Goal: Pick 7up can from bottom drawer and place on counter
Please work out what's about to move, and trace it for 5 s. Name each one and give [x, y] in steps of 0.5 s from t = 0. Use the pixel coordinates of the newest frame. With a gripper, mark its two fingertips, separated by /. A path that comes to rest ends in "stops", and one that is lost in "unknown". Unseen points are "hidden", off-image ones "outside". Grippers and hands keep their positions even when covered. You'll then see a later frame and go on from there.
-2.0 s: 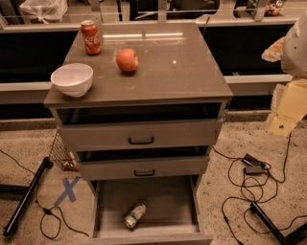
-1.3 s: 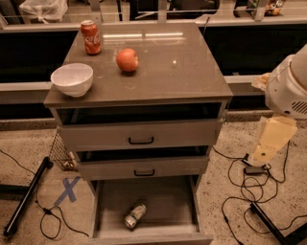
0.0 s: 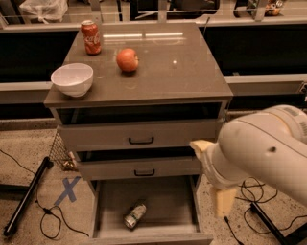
robot gripper: [190, 144]/[221, 216] [149, 166]/[188, 225] [131, 176]/[175, 230] [128, 184]/[167, 232] [124, 193]/[160, 234] [129, 193]/[162, 231] [137, 193]/[171, 229] [143, 192]/[178, 226] [139, 190]/[171, 222] [134, 188]/[164, 217] [134, 189]/[163, 217]

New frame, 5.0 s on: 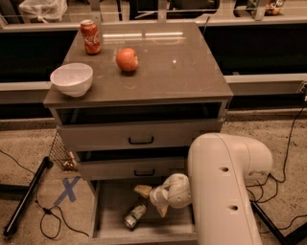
white and green 7up can: [135, 214] [135, 214] [135, 214] [135, 214] [135, 214] [135, 214] [135, 214] [137, 215] [139, 215] [141, 215] [145, 214]
robot gripper: [134, 189]/[163, 217] [131, 191]/[160, 218] [126, 197]/[154, 220] [124, 201]/[151, 221] [126, 201]/[149, 220] [129, 203]/[147, 218] [133, 204]/[145, 216] [135, 205]/[146, 217] [136, 205]/[146, 217] [139, 206]/[148, 217] [143, 206]/[151, 215]

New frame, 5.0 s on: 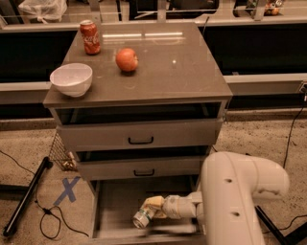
white and green 7up can: [145, 214] [142, 216] [152, 206] [163, 192] [168, 176] [173, 156] [175, 128] [175, 122] [181, 106] [185, 90] [185, 74]
robot gripper: [143, 206]/[151, 215] [141, 204]/[149, 215] [152, 195]/[158, 205] [164, 180]/[168, 188] [169, 165]/[173, 169] [174, 145]/[178, 147] [175, 117]/[179, 118] [173, 111]/[180, 112] [178, 96]/[185, 94] [182, 81]/[188, 77] [181, 68]/[188, 61]

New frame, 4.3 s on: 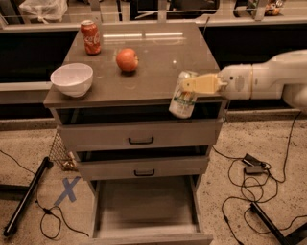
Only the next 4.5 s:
white and green 7up can: [185, 95] [185, 79] [185, 64] [185, 53] [184, 57] [182, 60] [179, 62] [176, 64] stops
robot gripper: [182, 85]/[188, 83] [181, 72]/[188, 67] [180, 59]/[189, 51] [179, 51]/[189, 40] [177, 55]/[187, 43] [174, 59]/[185, 46] [171, 62]/[183, 45] [168, 65]/[181, 44] [170, 66]/[191, 37] [173, 65]/[201, 31]

